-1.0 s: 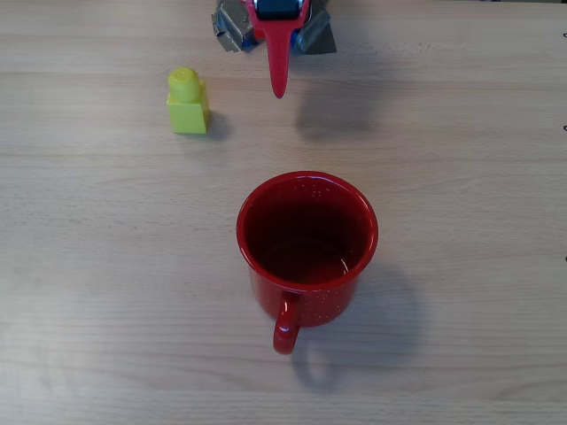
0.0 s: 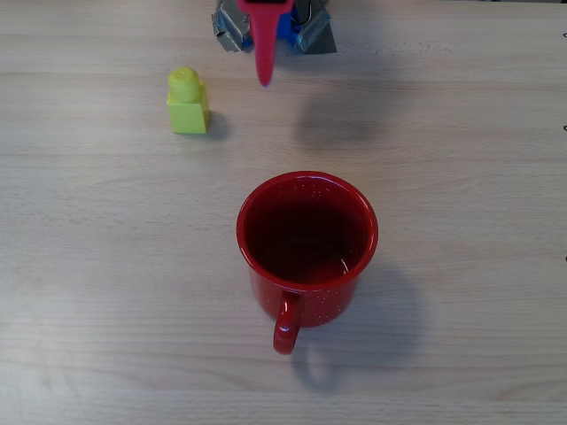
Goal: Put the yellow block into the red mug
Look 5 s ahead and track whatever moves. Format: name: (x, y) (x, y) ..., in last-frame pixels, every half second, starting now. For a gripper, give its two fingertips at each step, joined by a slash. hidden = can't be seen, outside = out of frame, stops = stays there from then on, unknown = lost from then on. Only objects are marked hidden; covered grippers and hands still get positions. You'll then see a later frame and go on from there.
yellow block: (188, 102) (188, 102) (188, 102) (188, 102) (188, 102) (188, 102) (187, 98) (191, 90) (210, 74) (229, 57) (250, 59)
red and blue gripper: (265, 84)/(266, 80) (229, 69)/(236, 54) (194, 53)/(206, 28) (159, 38)/(176, 3) (164, 68)/(179, 27) (174, 98)/(186, 55) (182, 110)/(191, 74) (189, 106)/(196, 78) (209, 89)/(214, 61) (228, 72)/(233, 44) (250, 75)/(253, 46)

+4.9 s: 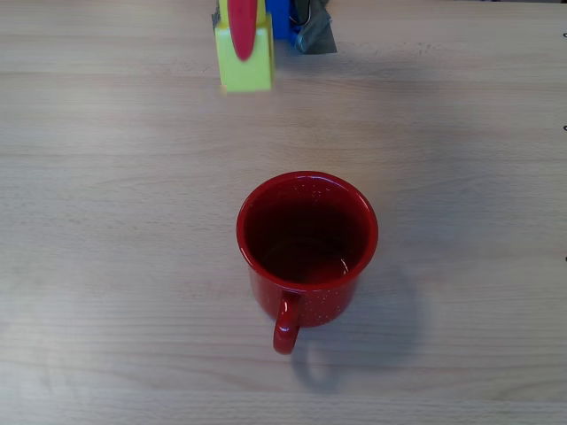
yellow block: (245, 43) (274, 123) (303, 202) (303, 219) (304, 259) stops
red and blue gripper: (244, 58)/(247, 31) (275, 141)/(275, 107) (306, 223)/(303, 183) (305, 232)/(302, 188) (307, 243)/(306, 200) (272, 152)/(274, 141) (260, 88)/(264, 90) (277, 87)/(278, 89) (275, 104)/(276, 106) stops

